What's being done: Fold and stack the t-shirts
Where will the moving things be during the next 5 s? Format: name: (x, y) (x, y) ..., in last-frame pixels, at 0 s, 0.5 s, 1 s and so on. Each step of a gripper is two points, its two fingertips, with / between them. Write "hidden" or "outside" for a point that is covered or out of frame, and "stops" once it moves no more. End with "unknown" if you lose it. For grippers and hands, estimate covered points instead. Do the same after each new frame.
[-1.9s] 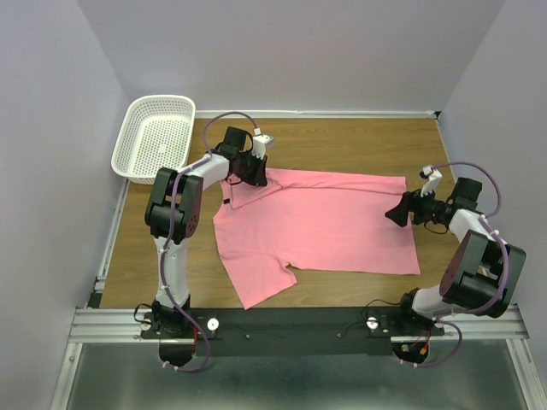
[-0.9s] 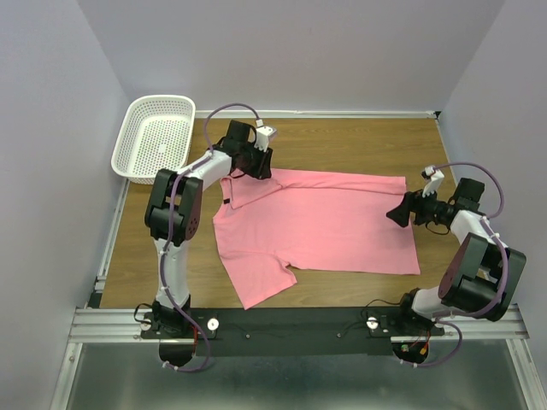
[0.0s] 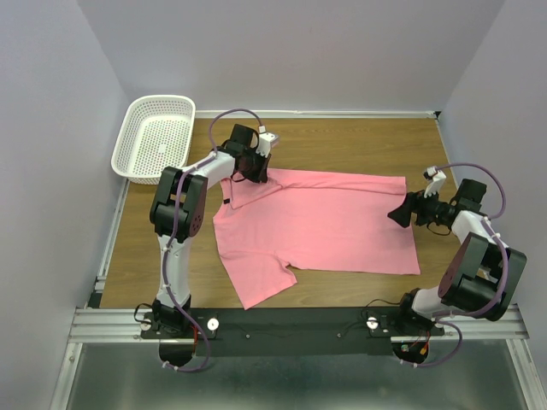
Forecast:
robot's left gripper: (267, 181)/(267, 181) (268, 180)/(268, 180) (274, 203)/(274, 203) (277, 208)/(280, 211) (239, 163)/(257, 169) (207, 169)/(232, 175) stops
robot's right gripper: (389, 214)/(405, 208) (389, 214)/(405, 208) (389, 214)/(405, 208) (390, 213)/(405, 208) (402, 189)/(418, 188) (404, 180)/(413, 182) (402, 183)/(408, 185) (402, 186)/(408, 186) (399, 188)/(402, 188) (400, 189)/(403, 189) (395, 189)/(400, 188)

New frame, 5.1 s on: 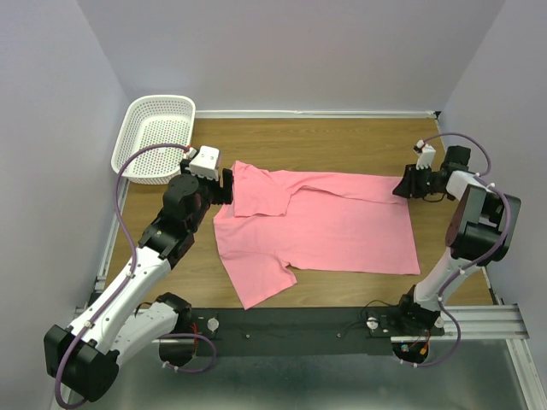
pink t-shirt: (310, 228) (310, 228) (310, 228) (310, 228) (310, 228) (310, 228) (311, 227) (315, 213) (318, 204) stops
robot's left gripper: (208, 170)/(232, 176) (212, 171)/(231, 172) (232, 166)/(243, 163) (235, 161)/(242, 159) (238, 163)/(239, 163) (239, 161)/(239, 161) (238, 160)/(238, 160) (236, 151)/(236, 151) (234, 141)/(234, 141) (229, 141)/(238, 138) (188, 141)/(214, 135)
robot's right gripper: (393, 192)/(398, 191) (378, 187)/(384, 186) (395, 177)/(403, 177) (400, 175)/(407, 177) (401, 171)/(407, 174) (400, 175)/(405, 178) (401, 179)/(401, 179) (406, 162)/(406, 162) (408, 154)/(408, 154) (405, 150)/(413, 154) (406, 160)/(424, 161)

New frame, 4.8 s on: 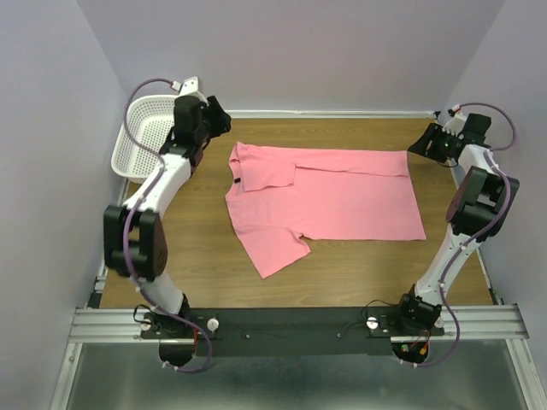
robot's left gripper: (216, 121)/(229, 117) (204, 186)/(224, 182) (180, 184)/(208, 194) (187, 179)/(215, 196) (229, 182)/(244, 205) (270, 218)/(273, 241) (266, 210)/(269, 228) (267, 206)/(270, 223) (267, 213)/(270, 234) (266, 208)/(269, 225) (266, 206)/(269, 215)
robot's right gripper: (408, 150)/(421, 154) (372, 204)/(389, 192) (294, 280)/(282, 257) (277, 257)/(276, 257) (276, 230)/(276, 230) (278, 223)/(278, 223) (284, 215)/(284, 215) stops

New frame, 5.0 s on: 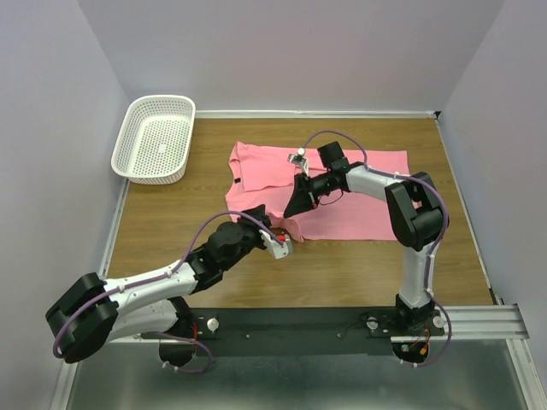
robot's left gripper: (266, 206)/(269, 215) (269, 209)/(272, 219) (270, 215)/(270, 215) (273, 216)/(273, 216) (274, 220)/(274, 220) stops
robot's right gripper: (284, 215)/(284, 215) (284, 215)/(284, 215) (284, 215)/(284, 215) (291, 207)/(292, 198) (391, 221)/(399, 204) (415, 240)/(417, 229) (424, 239)/(424, 228) (425, 239)/(424, 228) (422, 245)/(421, 235) (423, 238)/(423, 238) (421, 232)/(421, 230)

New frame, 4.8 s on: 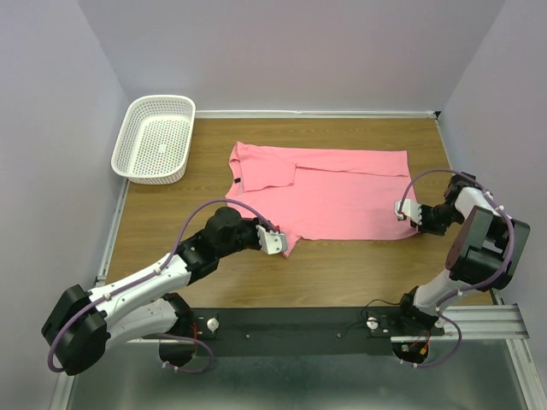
robot's left gripper: (271, 223)/(271, 223) (271, 223)/(271, 223) (270, 222)/(270, 222) (270, 222)/(270, 222) (271, 220)/(271, 220) (271, 220)/(271, 220) (263, 213)/(263, 213) (258, 201)/(258, 201) (260, 184)/(260, 184) (259, 173)/(259, 173) (261, 162)/(261, 162)
robot's right gripper: (421, 232)/(421, 232) (420, 236)/(420, 229) (420, 243)/(420, 234) (421, 237)/(421, 237) (419, 236)/(419, 236) (415, 227)/(415, 227) (415, 222)/(415, 222) (415, 220)/(415, 220) (417, 216)/(417, 216) stops

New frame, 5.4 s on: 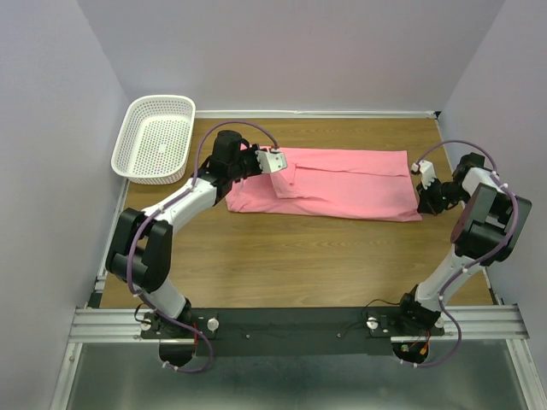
robot's left gripper: (262, 156)/(262, 156) (256, 154)/(256, 154) (253, 152)/(253, 152) (252, 152)/(252, 152) (251, 154)/(251, 154) (248, 157)/(248, 157) (247, 158)/(247, 158) (247, 159)/(247, 159) (249, 155)/(249, 155) (252, 150)/(252, 150) (254, 146)/(254, 146)
robot's right gripper: (418, 211)/(418, 211) (418, 210)/(418, 210) (418, 209)/(418, 209) (419, 202)/(419, 202) (416, 192)/(416, 192) (414, 190)/(414, 190) (414, 188)/(414, 188) (412, 186)/(417, 182) (404, 175)/(411, 171) (398, 185)/(404, 181) (397, 186)/(403, 182)

